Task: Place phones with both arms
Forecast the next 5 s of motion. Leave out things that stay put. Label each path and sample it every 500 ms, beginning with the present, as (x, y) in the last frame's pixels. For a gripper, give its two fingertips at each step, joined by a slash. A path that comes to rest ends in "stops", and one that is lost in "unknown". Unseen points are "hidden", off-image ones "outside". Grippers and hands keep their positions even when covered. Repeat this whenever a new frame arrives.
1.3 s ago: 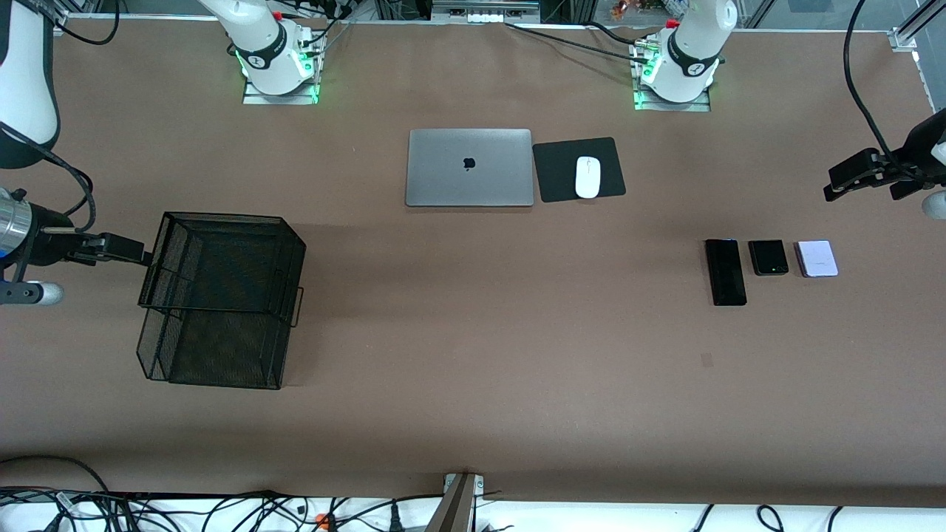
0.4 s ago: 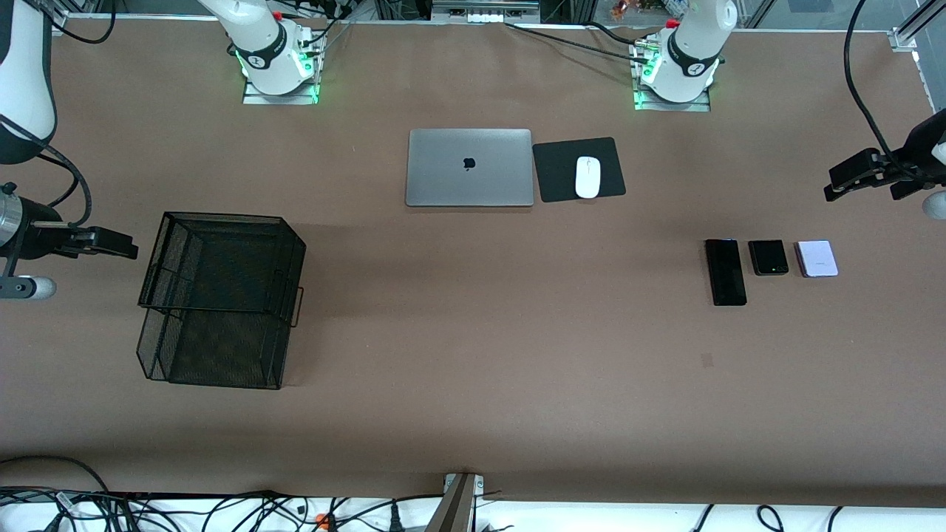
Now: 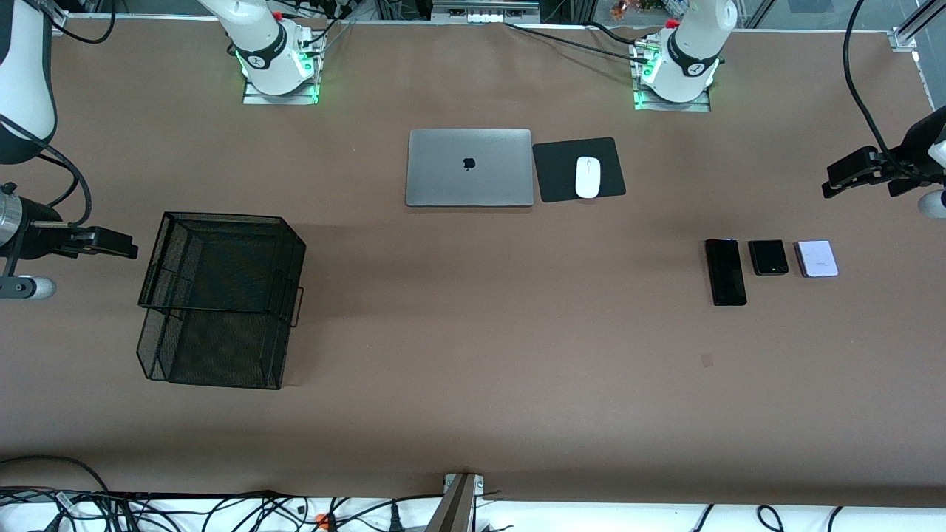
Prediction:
long black smartphone: (726, 272) (726, 272) (726, 272) (726, 272) (726, 272) (726, 272) (726, 272) (727, 273) (732, 276) (739, 281) (713, 290)
robot's left gripper: (826, 191)/(887, 189) (822, 184)/(882, 183) (809, 210)/(864, 211) (765, 256)/(811, 257) (727, 278)/(766, 279) (715, 280)/(752, 280) (706, 272)/(742, 272) (708, 270)/(742, 270) (710, 271)/(740, 271) (720, 274)/(749, 273) (702, 288)/(733, 285)

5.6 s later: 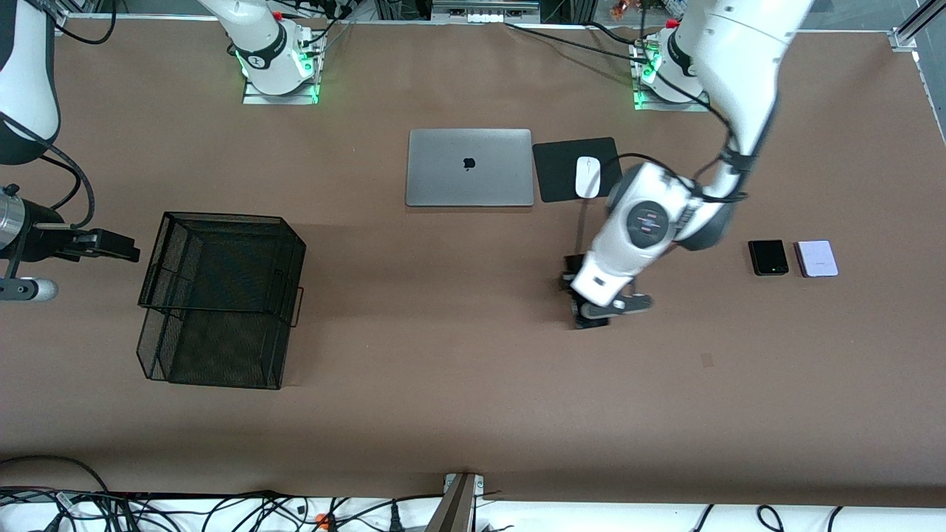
long black smartphone: (587, 291) (496, 275) (482, 281) (476, 285) stops
robot's left gripper: (567, 289)/(598, 284) (479, 271)/(510, 266) (456, 280)/(487, 276) (463, 290)/(501, 284) (527, 284)/(569, 279) (635, 268)/(680, 268) (708, 275)/(750, 275) (751, 270)/(793, 271) (761, 261)/(801, 262) (755, 265)/(794, 265) (747, 264)/(784, 264)
robot's right gripper: (82, 256)/(135, 257) (82, 256)/(135, 257) (81, 256)/(134, 257) (81, 255)/(134, 257) (98, 257)/(151, 256) (232, 271)/(283, 267) (396, 275)/(441, 273) (444, 277)/(485, 270) (451, 285)/(489, 277) stops

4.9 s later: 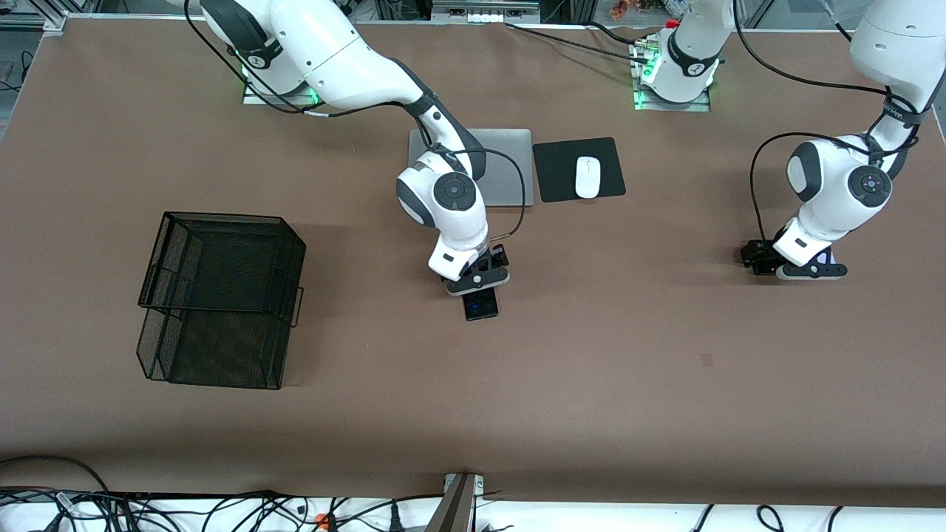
long black smartphone: (477, 285) (467, 292) (456, 298) (375, 311) (232, 312) (158, 285) (170, 270) (177, 267) (182, 269) (188, 269) (191, 267)
black folded flip phone: (769, 257) (769, 257) (769, 257) (772, 259) (767, 269) (706, 288) (583, 289) hidden hidden hidden hidden
robot's left gripper: (747, 264)/(784, 264) (747, 264)/(783, 263) (750, 263)/(782, 263) (754, 264)/(786, 262) (759, 274)/(791, 273) (693, 296)/(725, 292) (559, 296)/(591, 292) (481, 286)/(514, 285) (464, 285)/(495, 283) (471, 292)/(509, 287) (531, 282)/(573, 275)
robot's right gripper: (457, 283)/(494, 274) (459, 288)/(489, 279) (454, 292)/(484, 284) (371, 307)/(409, 304) (183, 306)/(228, 305) (138, 275)/(180, 277) (158, 254)/(194, 257) (166, 258)/(201, 261) (170, 262)/(205, 265) (172, 263)/(208, 266) (160, 268)/(203, 271)

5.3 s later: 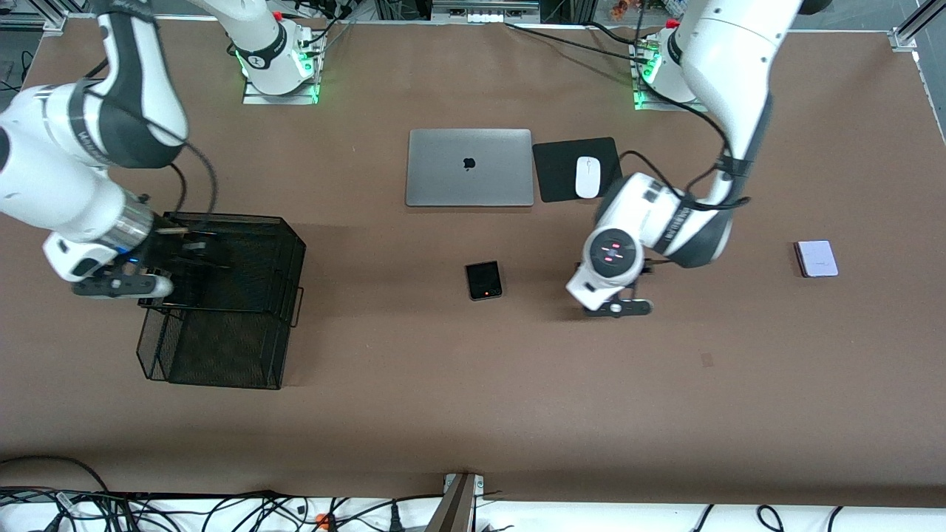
black folded flip phone: (483, 279) hidden hidden hidden (483, 279) (483, 279) (483, 279) (483, 279) (484, 281) (452, 287) (345, 294)
robot's left gripper: (593, 272)/(634, 270) (697, 269)/(739, 275) (790, 262)/(833, 265) (808, 251)/(847, 248) (802, 256)/(837, 252) (797, 259)/(831, 255) (800, 261)/(835, 256) (805, 260)/(839, 256) (803, 262)/(837, 258) stops
robot's right gripper: (186, 271)/(232, 270) (353, 282)/(398, 282) (446, 285)/(488, 284) (459, 289)/(498, 284) (464, 284)/(503, 279) (462, 283)/(500, 277) (464, 283)/(501, 277) (464, 283)/(501, 277) (471, 287)/(502, 281) (457, 294)/(490, 289) (305, 305)/(347, 306)

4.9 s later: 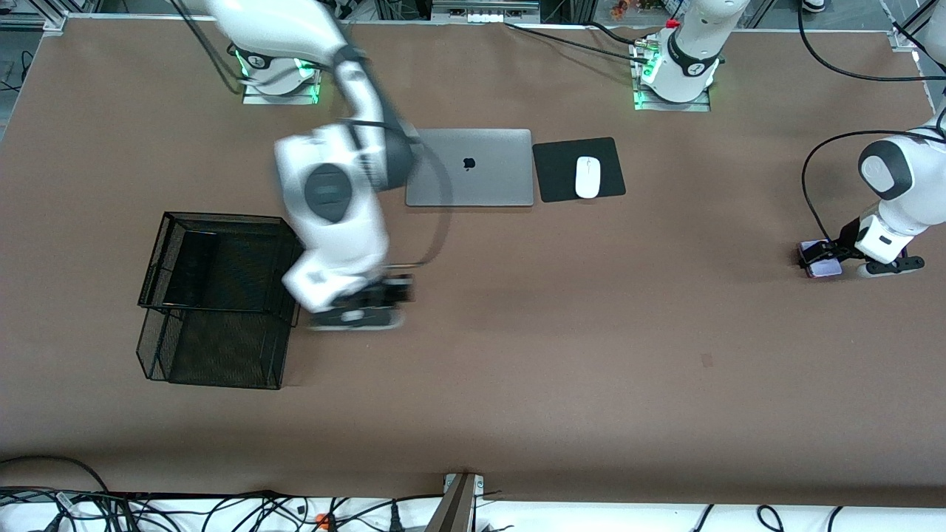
black folded flip phone: (380, 296) (222, 285) (228, 266) (234, 265) (235, 266) (237, 267) (238, 266) (238, 266) (238, 266) hidden (238, 266)
lavender folded flip phone: (820, 259) (821, 262) (797, 275) (717, 291) (649, 294) hidden hidden hidden hidden (486, 272) (486, 272)
robot's left gripper: (804, 265)/(833, 261) (806, 267)/(834, 261) (792, 282)/(823, 275) (700, 296)/(734, 291) (588, 301)/(622, 295) (498, 288)/(531, 285) (465, 272)/(498, 272) (462, 272)/(499, 272) (473, 281)/(513, 278) (564, 294)/(608, 284) (690, 273)/(743, 266)
robot's right gripper: (354, 305)/(394, 305) (200, 284)/(242, 286) (214, 256)/(250, 260) (220, 263)/(254, 268) (222, 265)/(255, 270) (213, 268)/(254, 274) (195, 267)/(241, 272) (195, 265)/(242, 270) (202, 264)/(249, 268) (292, 262)/(338, 270) (399, 271)/(444, 281)

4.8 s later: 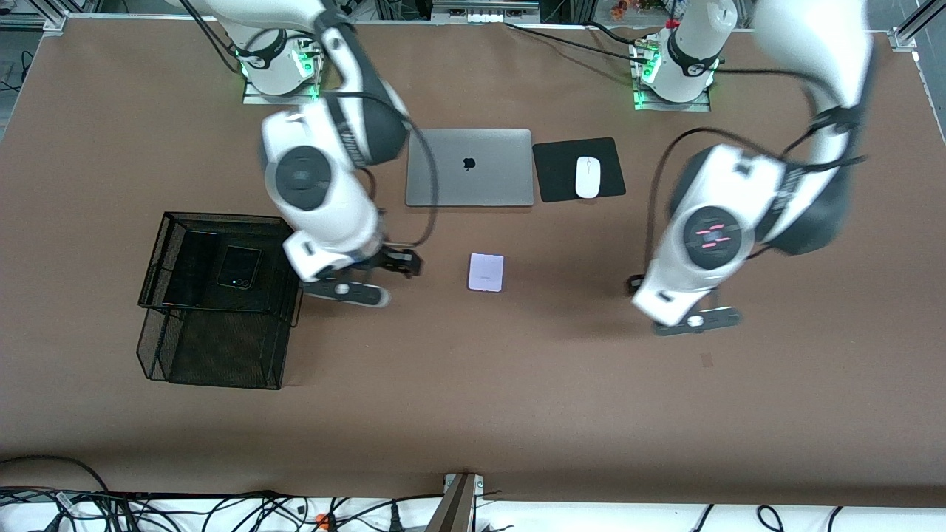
lavender folded flip phone: (486, 272) hidden hidden hidden hidden hidden hidden hidden (466, 282) (357, 305) (241, 327)
robot's left gripper: (644, 289)/(693, 280) (770, 238)/(826, 232) (797, 222)/(855, 216) (800, 222)/(858, 215) (794, 212)/(852, 208) (796, 196)/(857, 197) stops
robot's right gripper: (363, 266)/(408, 275) (449, 273)/(490, 282) (457, 284)/(496, 291) (463, 277)/(501, 282) (462, 277)/(499, 281) (463, 276)/(501, 280) (466, 273)/(504, 277) (468, 276)/(503, 279) (460, 282)/(493, 285) (332, 304)/(374, 308) (218, 330)/(260, 330)

